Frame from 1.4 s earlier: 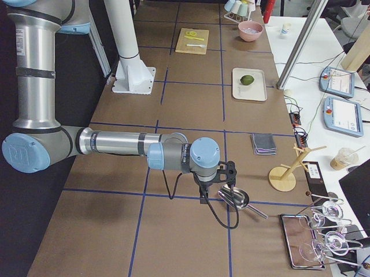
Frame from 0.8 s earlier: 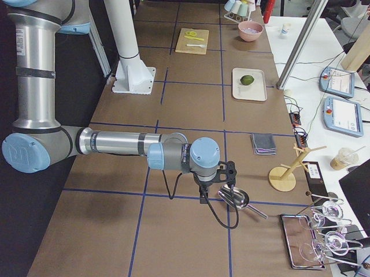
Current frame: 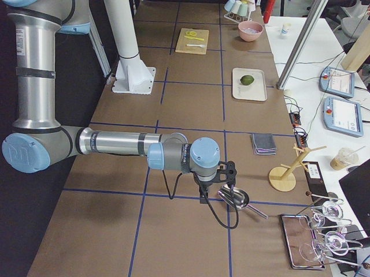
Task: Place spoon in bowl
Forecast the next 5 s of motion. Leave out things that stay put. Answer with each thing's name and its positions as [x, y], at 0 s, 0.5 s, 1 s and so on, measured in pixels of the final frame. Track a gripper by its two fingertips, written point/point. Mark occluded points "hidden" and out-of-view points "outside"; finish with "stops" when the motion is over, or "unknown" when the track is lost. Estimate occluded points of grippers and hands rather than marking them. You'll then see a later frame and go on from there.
light green bowl: hidden hidden hidden [194, 159] [194, 159] [194, 159] [194, 159] [194, 159] [195, 158] [201, 133] [207, 105]
robot's right gripper: [205, 176]/[204, 198] [205, 175]/[204, 197] [214, 161]/[217, 180] [212, 156]/[213, 175] [201, 153]/[201, 170] [197, 154]/[196, 170] [195, 157]/[195, 173] [195, 160]/[194, 175] [194, 165]/[193, 170] [195, 149]/[195, 150] [204, 112]/[204, 112]

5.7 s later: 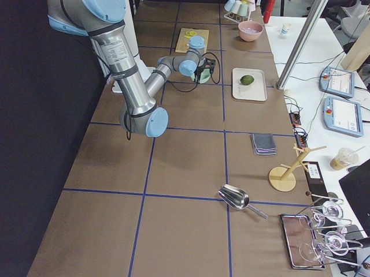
robot's left gripper: outside outside outside outside outside [207, 0]/[205, 5] [203, 19]/[202, 24] [200, 36]/[199, 41] [199, 42]/[198, 47] stops
robot's right gripper: [198, 83]/[198, 83] [195, 83]/[194, 83] [194, 83]/[194, 84] [195, 79]/[193, 85] [200, 77]/[198, 87] [208, 79]/[208, 90] [218, 94]/[220, 106] [221, 113]/[225, 127] [220, 119]/[224, 133] stops

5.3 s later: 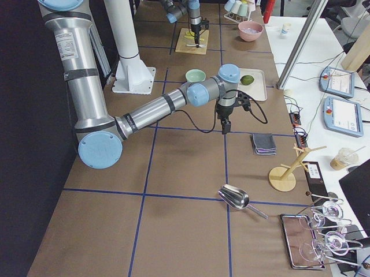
white spoon: [197, 46] [197, 45] [195, 49] [193, 56] [191, 62] [190, 66] [190, 70] [191, 74] [191, 77] stops
robot's left gripper: [198, 44]/[198, 47] [198, 45]/[198, 46] [195, 41]/[195, 42] [195, 46]/[195, 47] [192, 63]/[193, 64] [191, 68]/[191, 69] [192, 69]/[192, 71] [195, 61]/[197, 67] [202, 35]/[202, 42] [212, 10]/[210, 16] outside
robot's right gripper: [220, 119]/[224, 133] [218, 121]/[223, 135] [218, 122]/[222, 137] [217, 122]/[221, 137] [217, 122]/[221, 137] [217, 122]/[221, 137] [217, 123]/[220, 137] [216, 124]/[219, 139] [209, 140]/[212, 157] [205, 167]/[208, 187] [204, 171]/[206, 192]

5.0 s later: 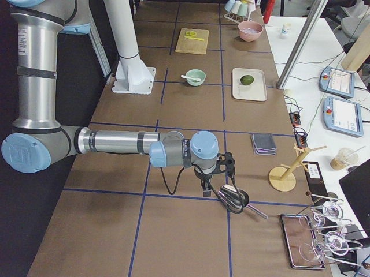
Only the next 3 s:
robot's right gripper: [204, 171]/[206, 191] [203, 171]/[205, 191] [203, 171]/[205, 192] [203, 171]/[205, 192] [202, 177]/[203, 197] [200, 181]/[199, 202] [200, 181]/[199, 201]

